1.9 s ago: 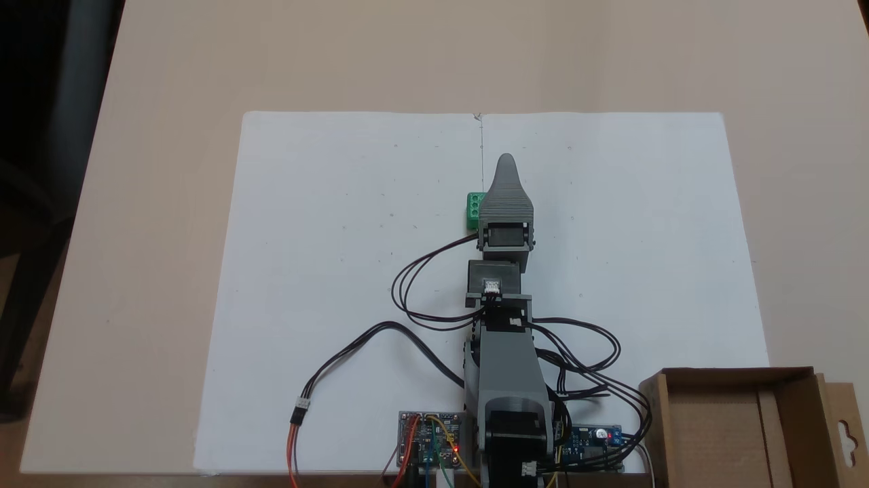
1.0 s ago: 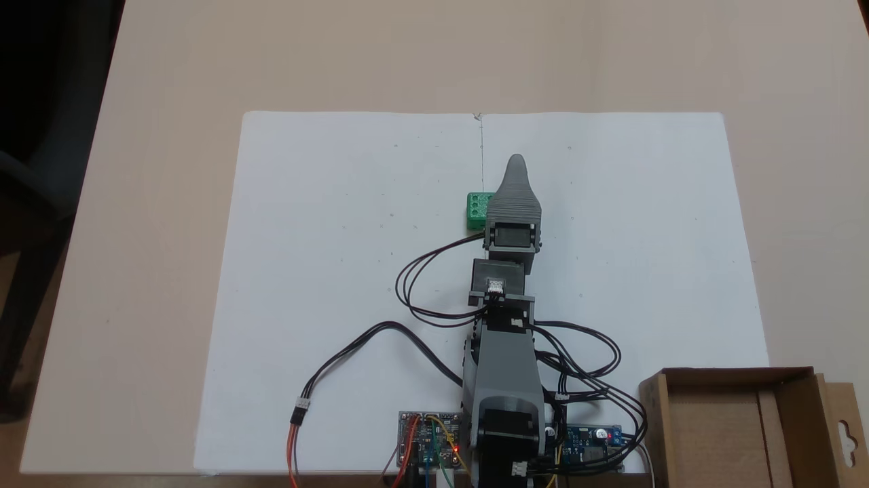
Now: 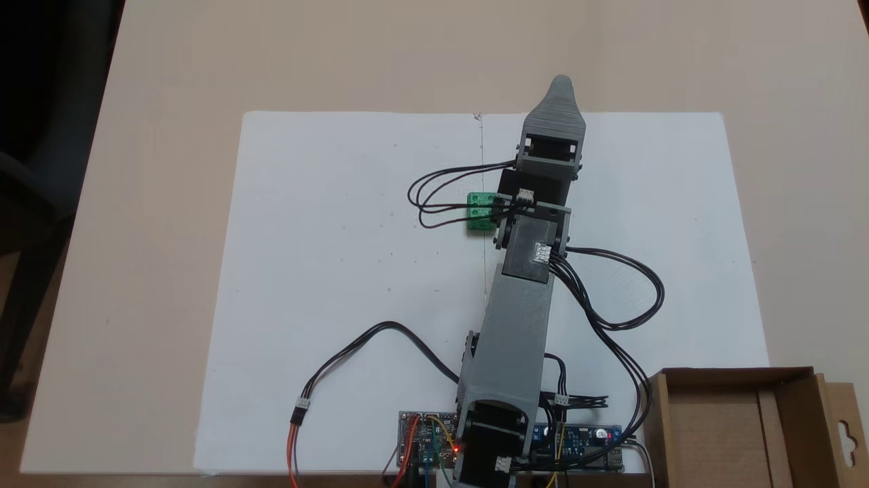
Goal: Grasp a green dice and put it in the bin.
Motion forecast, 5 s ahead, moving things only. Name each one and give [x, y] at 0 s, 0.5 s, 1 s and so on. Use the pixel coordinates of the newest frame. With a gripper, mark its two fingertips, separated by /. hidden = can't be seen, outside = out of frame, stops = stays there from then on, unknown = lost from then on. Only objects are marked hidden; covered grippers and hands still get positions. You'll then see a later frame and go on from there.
gripper: [568, 51]/[551, 96] [497, 147]/[499, 199] [481, 154]/[490, 201] [457, 138]/[472, 186] [459, 128]/[472, 177] [454, 134]/[468, 180] [453, 147]/[467, 191] [461, 155]/[472, 197] [464, 159]/[474, 199] [465, 172]/[474, 205] [468, 187]/[473, 208]

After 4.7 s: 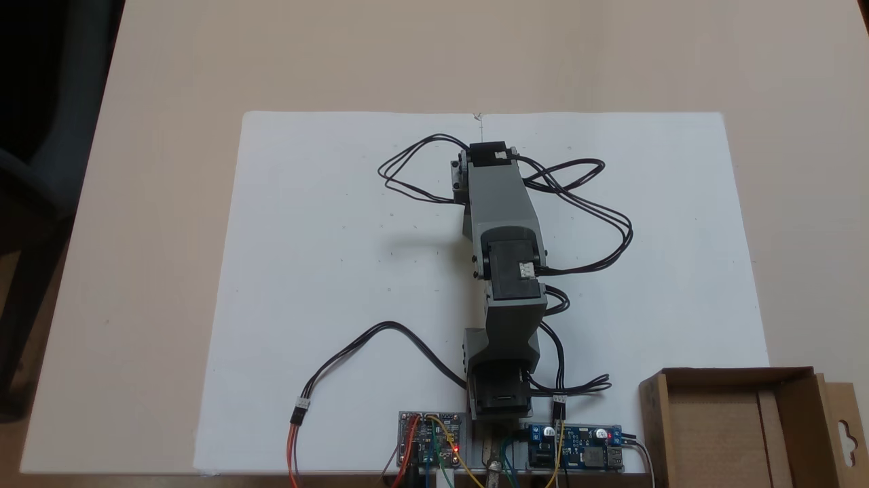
gripper: [467, 182]/[474, 208] [469, 185]/[474, 206] [482, 102]/[487, 127] [586, 108]/[578, 134] [764, 249]/[733, 255] [822, 419]/[788, 404] [844, 450]/[778, 416] outside/[804, 351] [759, 121]/[707, 164] [509, 23]/[510, 83] [483, 73]/[487, 125]

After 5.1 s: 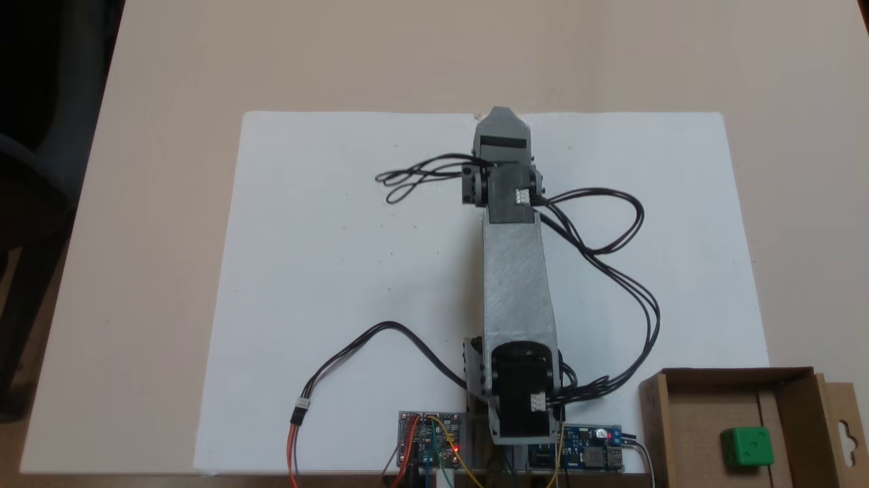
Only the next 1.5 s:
gripper: [484, 85]/[486, 135] [513, 74]/[509, 120] [518, 105]/[513, 143] [508, 158]/[504, 191]

